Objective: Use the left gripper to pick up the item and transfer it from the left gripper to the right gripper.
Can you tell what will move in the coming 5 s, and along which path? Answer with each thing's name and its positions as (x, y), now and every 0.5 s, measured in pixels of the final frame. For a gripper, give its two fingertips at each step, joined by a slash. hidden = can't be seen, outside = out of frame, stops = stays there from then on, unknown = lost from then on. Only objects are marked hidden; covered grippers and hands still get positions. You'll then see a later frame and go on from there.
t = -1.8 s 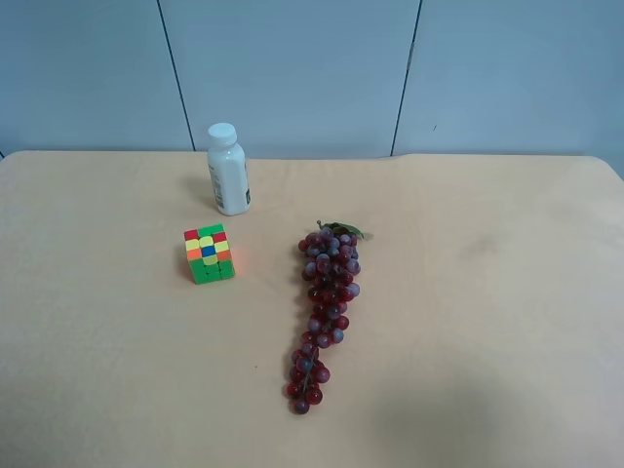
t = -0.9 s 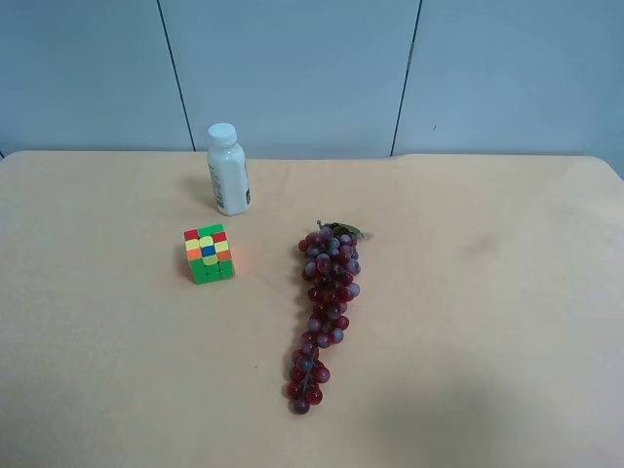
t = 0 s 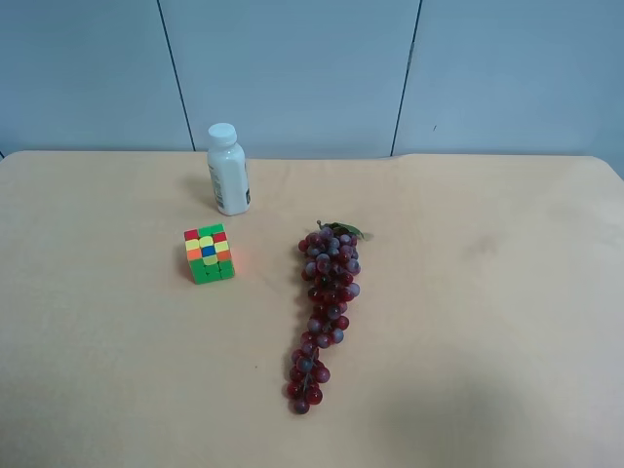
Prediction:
left gripper: outside outside outside (0, 181)/(81, 166) (55, 199)/(141, 186) (120, 219)/(208, 204) (155, 238)/(236, 219) (165, 252)/(241, 232) (164, 262)/(238, 241) (163, 271)/(234, 250) (175, 269)/(225, 253)

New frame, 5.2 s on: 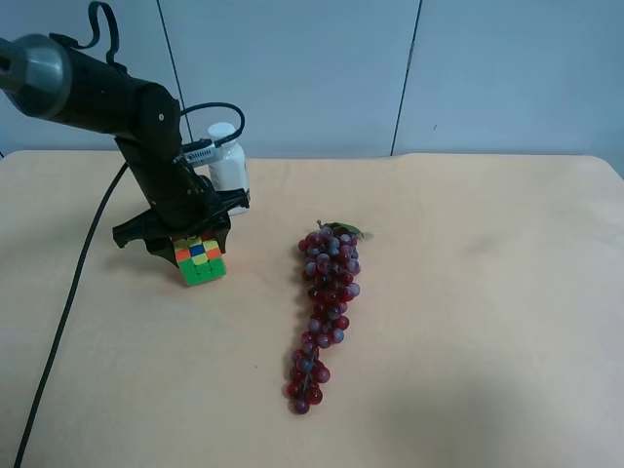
multicolored puzzle cube: (199, 255) (182, 219) (218, 192) (274, 185) (314, 201) (319, 221) (332, 263) (343, 300) (352, 311) (353, 311) (355, 306)
left gripper: (179, 266)/(223, 252) (158, 226)/(211, 216) (192, 194)/(252, 191) (246, 182)/(308, 187) (287, 187)/(347, 210) (294, 190)/(354, 240) (311, 223)/(364, 296) (326, 254)/(372, 342) (334, 260)/(380, 359) (335, 260)/(381, 359) (335, 256)/(384, 353)
right gripper: outside outside outside outside outside outside outside outside outside (543, 256)/(564, 268) (422, 200)/(440, 215)

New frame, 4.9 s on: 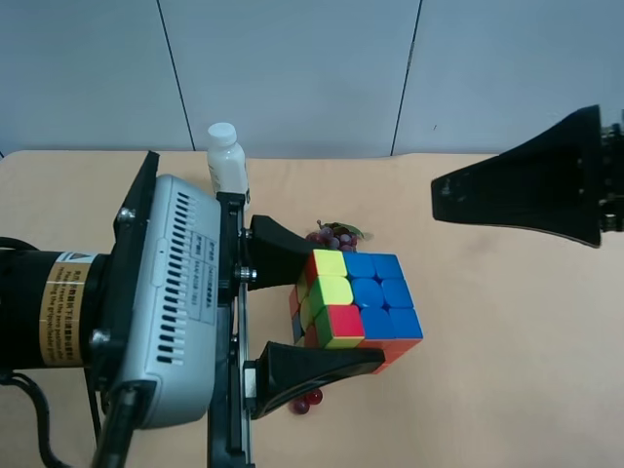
multicolored puzzle cube: (355, 311) (356, 281) (354, 272) (339, 226) (343, 229) (340, 233) (333, 238) (333, 242) stops
left gripper: (335, 260)/(383, 359) (332, 235)/(387, 320) (329, 225)/(386, 309) (310, 184)/(370, 258) (313, 184)/(374, 260) (315, 185)/(376, 264) (314, 190)/(373, 268) (334, 161)/(391, 287) (336, 155)/(395, 290) (307, 155)/(369, 278) (252, 164)/(305, 289)
right gripper: (433, 200)/(451, 212) (365, 204)/(379, 231) (340, 207)/(353, 237) (321, 185)/(325, 234) (292, 187)/(304, 238) (267, 205)/(285, 246) (260, 221)/(274, 251) (262, 239)/(277, 262) stops

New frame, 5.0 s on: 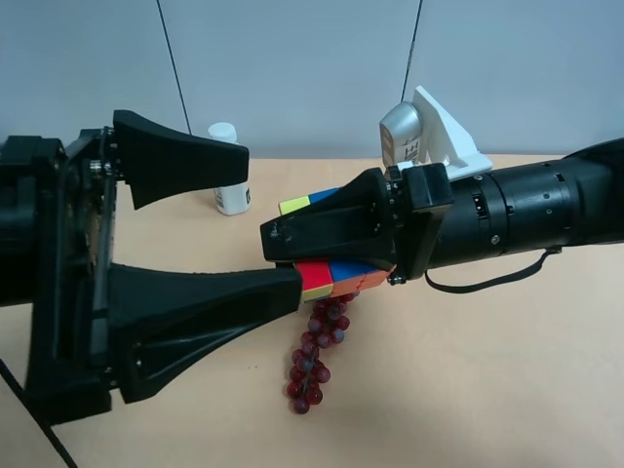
left gripper: (248, 165)/(300, 290) (203, 205)/(239, 329) (156, 162)/(180, 287) (90, 90)/(153, 179) (8, 18)/(121, 126) outside outside outside outside outside outside

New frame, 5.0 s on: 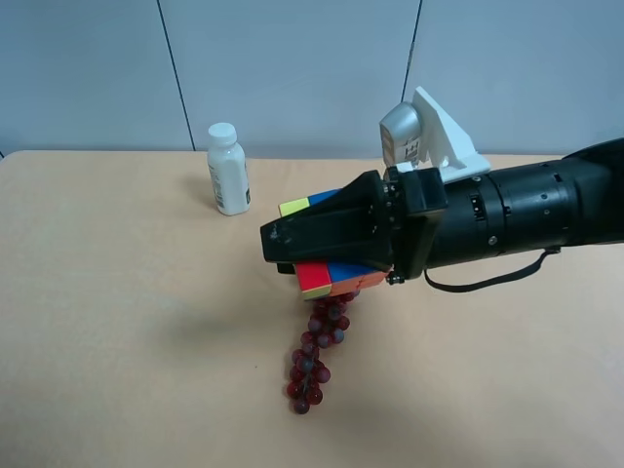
multicolored puzzle cube: (332, 243) (332, 244) (339, 190) (421, 169) (509, 179) (482, 221) (473, 238) (458, 256) stops
right gripper: (262, 243)/(279, 263) (267, 245)/(291, 259) (284, 201)/(325, 207) (371, 186)/(415, 183) (458, 193)/(503, 190) (441, 234)/(479, 230) (434, 247)/(477, 242) (430, 236)/(491, 228) (467, 180)/(531, 174) (553, 154)/(604, 149) outside

